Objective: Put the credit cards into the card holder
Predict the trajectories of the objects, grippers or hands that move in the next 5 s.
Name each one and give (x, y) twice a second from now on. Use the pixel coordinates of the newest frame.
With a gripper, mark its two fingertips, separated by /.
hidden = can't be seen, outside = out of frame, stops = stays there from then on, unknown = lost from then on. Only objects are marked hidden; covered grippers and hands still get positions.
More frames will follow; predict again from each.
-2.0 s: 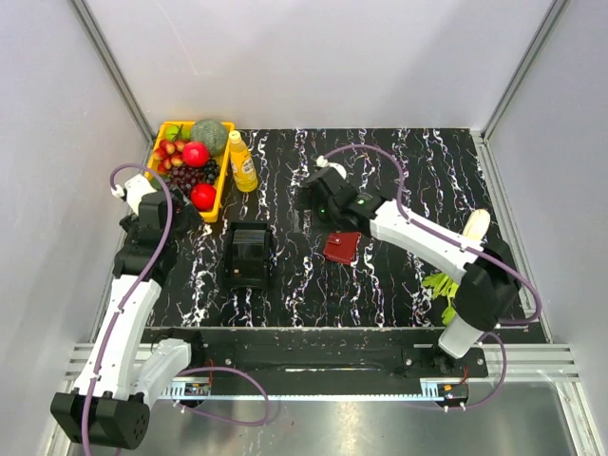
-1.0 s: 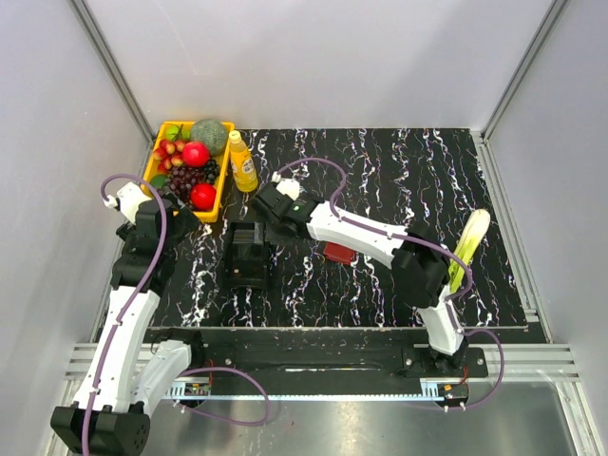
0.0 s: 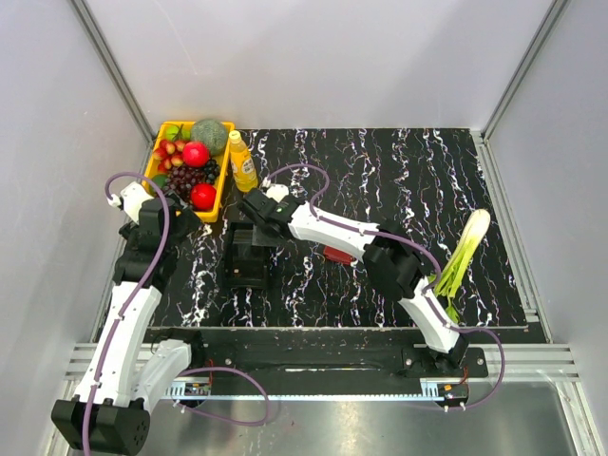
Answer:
black plastic card tray: (248, 255) (248, 255) (248, 255) (253, 252) (268, 239) (292, 220) (324, 195) (354, 193) (378, 215) (383, 222) (382, 223)
left gripper: (199, 222)/(176, 196) (200, 222)/(176, 195) (201, 222)/(177, 195) (202, 222)/(178, 195) (203, 223)/(180, 195) (205, 224)/(183, 195) (210, 226)/(188, 197) (231, 230)/(213, 201) (298, 241)/(293, 210) (320, 247)/(325, 219) (322, 251)/(322, 233)
right gripper: (255, 244)/(273, 246) (257, 244)/(272, 246) (258, 243)/(271, 245) (265, 240)/(275, 241) (281, 227)/(290, 228) (307, 209)/(315, 210) (342, 186)/(349, 189) (372, 184)/(379, 187) (395, 204)/(402, 207) (401, 211)/(407, 214) (400, 214)/(407, 217)

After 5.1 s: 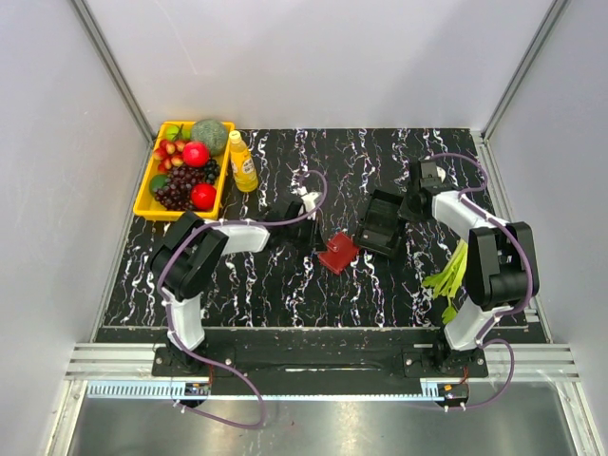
red card holder wallet: (338, 253) (316, 266) (314, 268) (312, 267) (312, 266) (318, 270) (317, 279) (318, 279) (322, 279) stops
left gripper: (322, 252)/(320, 237) (301, 264)/(302, 250) (299, 265)/(301, 252) (297, 265)/(299, 254) (296, 270)/(302, 262) (299, 275)/(307, 266) (298, 284)/(305, 277) (301, 282)/(310, 277) (299, 277)/(304, 268) (315, 282)/(321, 270) (333, 282)/(337, 270)
right gripper: (400, 215)/(407, 218) (398, 218)/(405, 220) (392, 221)/(407, 227) (398, 207)/(417, 221) (341, 258)/(360, 267) (326, 268)/(344, 274) (323, 272)/(339, 279) (320, 275)/(335, 280) (323, 276)/(338, 280) (328, 274)/(341, 279) (333, 271)/(343, 277)

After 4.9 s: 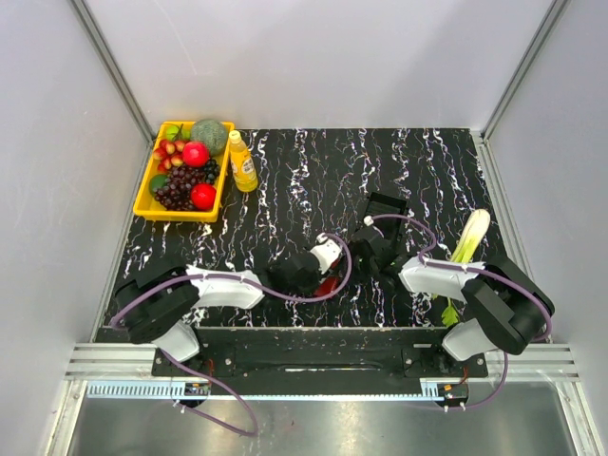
left gripper: (333, 281)/(337, 269) (333, 283)/(336, 273) (325, 278)/(329, 269) (313, 276)/(318, 267) (319, 277)/(324, 267) (325, 278)/(331, 268) (333, 277)/(337, 267) (333, 277)/(336, 266) (332, 276)/(336, 265) (328, 273)/(332, 263) (332, 273)/(337, 264)
right gripper: (333, 272)/(343, 277) (333, 268)/(343, 275) (333, 270)/(343, 276) (321, 277)/(336, 282) (325, 277)/(338, 281) (328, 276)/(340, 280) (331, 272)/(342, 278) (332, 272)/(344, 279) (338, 273)/(349, 280) stops

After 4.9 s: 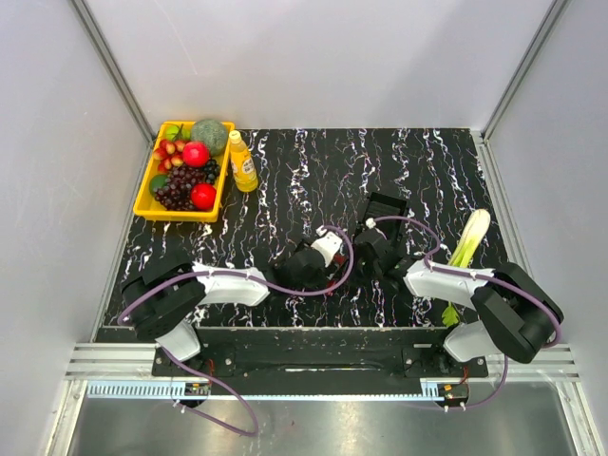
red card holder wallet: (329, 273) (329, 271) (329, 269) (326, 272) (324, 271) (326, 281) (329, 286) (331, 285) (330, 284) (330, 280) (331, 279)
left gripper: (331, 274)/(335, 264) (341, 272)/(345, 262) (340, 269)/(344, 258) (320, 269)/(325, 259) (310, 277)/(316, 266) (320, 279)/(325, 269) (331, 283)/(335, 273) (327, 283)/(332, 274) (316, 281)/(320, 271) (297, 283)/(300, 270) (301, 284)/(302, 270)
right gripper: (338, 273)/(349, 279) (341, 269)/(351, 277) (340, 269)/(351, 276) (332, 274)/(345, 280) (329, 272)/(342, 274) (333, 282)/(349, 278) (338, 286)/(354, 279) (339, 286)/(355, 279) (338, 285)/(353, 280) (336, 278)/(350, 279) (340, 262)/(354, 266)

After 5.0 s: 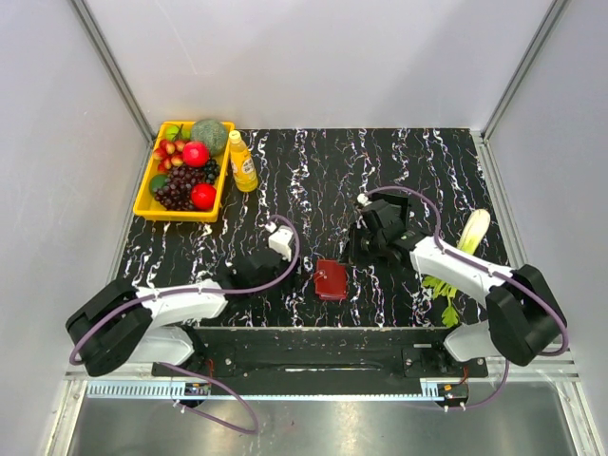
red card holder wallet: (331, 279) (335, 278) (336, 277) (335, 277) (333, 277) (328, 272) (300, 256) (303, 279) (297, 280) (294, 278) (295, 274)
left gripper: (301, 284)/(303, 270) (318, 280)/(321, 269) (323, 278)/(327, 269) (317, 277)/(322, 269) (314, 273)/(319, 267) (312, 266)/(317, 260) (303, 251)/(308, 243) (290, 271)/(295, 265) (277, 280)/(283, 272) (270, 280)/(275, 272) (272, 279)/(277, 271)
right gripper: (340, 261)/(354, 265) (339, 268)/(353, 271) (339, 271)/(352, 274) (338, 272)/(351, 275) (336, 274)/(351, 276) (334, 271)/(349, 273) (324, 258)/(343, 264) (320, 263)/(337, 269) (307, 271)/(324, 277) (296, 273)/(312, 278) (284, 265)/(300, 271)

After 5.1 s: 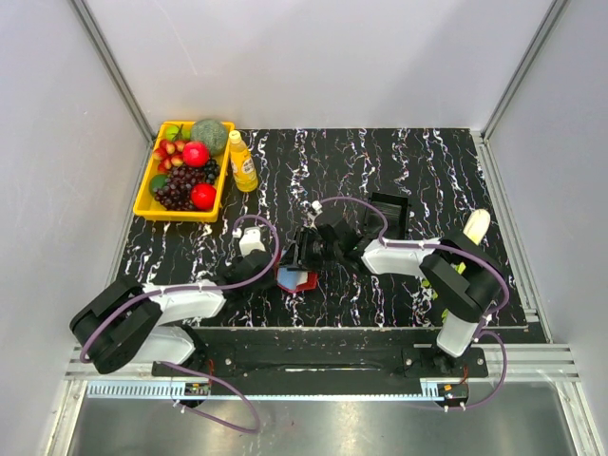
left gripper: (273, 279)/(277, 271) (274, 279)/(278, 271) (267, 280)/(272, 271) (278, 279)/(283, 268) (282, 279)/(288, 268) (284, 280)/(290, 270) (289, 280)/(296, 270) (294, 280)/(303, 270) (300, 280)/(309, 271) (304, 284)/(313, 276) (308, 289)/(316, 281)
right gripper: (281, 263)/(297, 269) (294, 272)/(309, 275) (293, 267)/(305, 271) (296, 268)/(309, 271) (296, 271)/(309, 274) (295, 273)/(309, 277) (302, 271)/(315, 275) (310, 268)/(322, 273) (321, 263)/(332, 269) (360, 239)/(372, 247) (400, 216)/(412, 226)

